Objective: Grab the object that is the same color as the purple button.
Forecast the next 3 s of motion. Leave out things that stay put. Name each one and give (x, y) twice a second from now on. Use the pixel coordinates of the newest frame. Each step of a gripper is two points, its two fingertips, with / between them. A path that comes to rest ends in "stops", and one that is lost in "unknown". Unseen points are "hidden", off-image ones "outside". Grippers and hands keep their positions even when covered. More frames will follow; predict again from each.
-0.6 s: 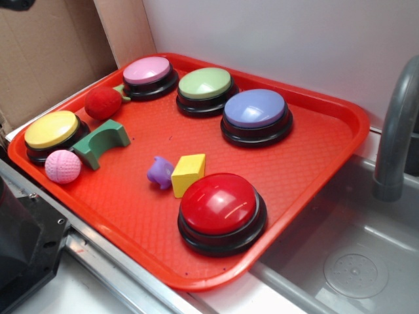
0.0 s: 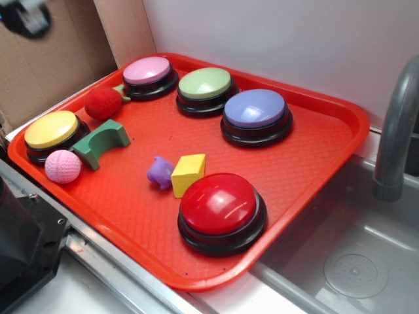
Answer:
small purple toy: (160, 173) (160, 173) (161, 172) (163, 171) (166, 172) (152, 126) (141, 67)
robot's right gripper: (12, 25)/(37, 39) (109, 86)/(115, 118) (159, 144)/(151, 178) (168, 167)/(151, 202) (176, 172)/(166, 200) (156, 128)/(157, 150) (131, 42)/(156, 52)

